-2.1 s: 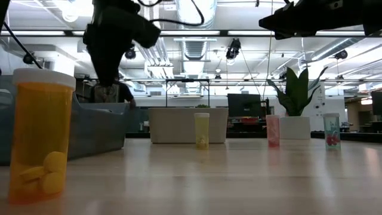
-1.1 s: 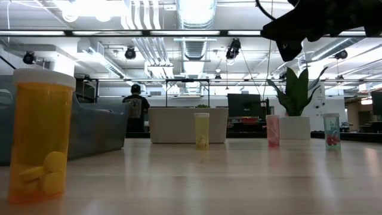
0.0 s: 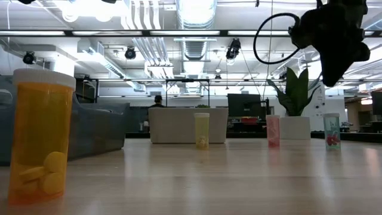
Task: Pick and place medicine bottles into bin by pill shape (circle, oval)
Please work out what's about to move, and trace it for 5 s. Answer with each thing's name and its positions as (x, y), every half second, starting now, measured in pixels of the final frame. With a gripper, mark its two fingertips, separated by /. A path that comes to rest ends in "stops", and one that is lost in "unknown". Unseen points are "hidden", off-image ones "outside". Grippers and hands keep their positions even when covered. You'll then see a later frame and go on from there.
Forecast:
teal pill bottle: (332, 131) (332, 131) (332, 131) (332, 131) (320, 106) (273, 77) (226, 73) (204, 90) (203, 106) hidden hidden
robot's right gripper: (325, 81)/(328, 83) (323, 103)/(333, 104) (325, 119)/(333, 117) (325, 119)/(330, 118) (319, 100)/(324, 100) (271, 65)/(276, 68) (225, 64)/(228, 66) (206, 83)/(209, 84) (207, 100)/(209, 101) (208, 114)/(210, 114) (206, 118)/(209, 118)

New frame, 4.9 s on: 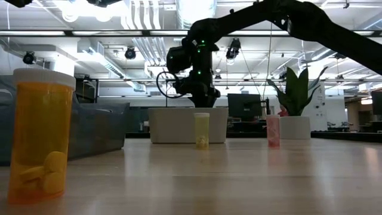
robot's left gripper: outside outside outside outside outside outside (153, 5)/outside (189, 11)/(191, 3) (198, 33)/(202, 26) (215, 63)/(219, 60) (204, 79)/(209, 78)
robot's right gripper: (206, 118)/(209, 118) (205, 114)/(210, 114) (201, 88)/(205, 89) (205, 69)/(208, 72) (231, 61)/(231, 66) (248, 52)/(245, 57) (268, 29)/(262, 34) (291, 7)/(286, 11) (304, 1)/(299, 5) (305, 4)/(300, 7) (305, 6)/(300, 9)

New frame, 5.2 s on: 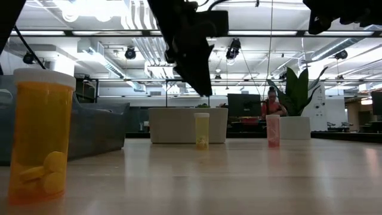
small yellow pill bottle: (202, 131) (201, 131) (201, 131) (199, 131) (177, 86) (129, 78) (75, 79) hidden hidden hidden hidden
robot's left gripper: (200, 90)/(205, 92) (197, 110)/(203, 113) (198, 115)/(202, 118) (198, 115)/(200, 117) (183, 74)/(185, 73) (115, 47)/(114, 43) (81, 69)/(78, 68) (81, 101)/(79, 102) (89, 109)/(88, 110) stops

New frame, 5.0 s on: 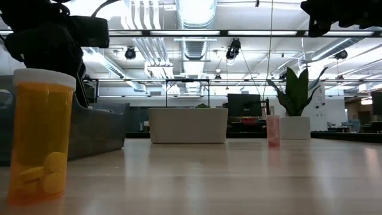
robot's left gripper: (89, 110)/(87, 111) (88, 88)/(86, 86) (128, 29)/(127, 20) (145, 2)/outside (144, 4)/outside (144, 5)/outside (144, 5)/outside (144, 5)/outside (144, 5)/outside (144, 6)/outside (167, 16)/(167, 5)
robot's right gripper: (303, 12)/(298, 15) (299, 15)/(295, 19) (291, 24)/(288, 28) (315, 21)/(311, 29) outside outside outside outside outside outside (308, 29)/(305, 39)

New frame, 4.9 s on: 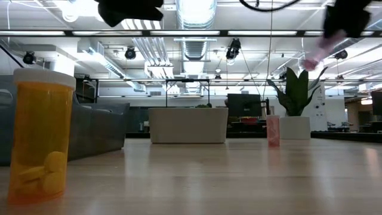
purple pill bottle: (324, 50) (267, 44) (254, 56) (244, 48) (246, 46) hidden hidden hidden hidden hidden (251, 27)
robot's left gripper: (160, 15)/(159, 4) (191, 33)/(194, 22) (218, 54)/(226, 40) (239, 65)/(247, 49) (241, 60)/(245, 54) (248, 17)/(250, 10) outside outside outside outside outside
robot's right gripper: (325, 37)/(324, 46) (273, 31)/(270, 40) (260, 44)/(257, 51) (251, 35)/(248, 42) (251, 34)/(248, 42) outside outside outside outside outside (250, 29)/(248, 33)

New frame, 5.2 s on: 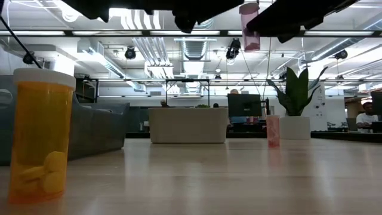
purple pill bottle: (251, 27) (250, 28) (251, 28) (249, 29) (213, 24) (145, 22) (82, 37) hidden hidden hidden hidden
robot's left gripper: outside (248, 12)/(255, 0) (249, 12)/(253, 6) (248, 14)/(251, 9) (225, 11)/(227, 6) (151, 10)/(149, 2) (94, 25)/(92, 19) (73, 63)/(69, 60) (73, 85)/(69, 83) (73, 93)/(69, 92) (74, 94)/(69, 92)
robot's right gripper: (250, 27)/(247, 32) (249, 28)/(247, 33) (249, 28)/(247, 33) (250, 22)/(245, 32) (259, 0)/(252, 17) outside/(253, 16) outside/(253, 16) outside/(252, 14) outside/(251, 13) outside/(249, 8) outside/(249, 8)

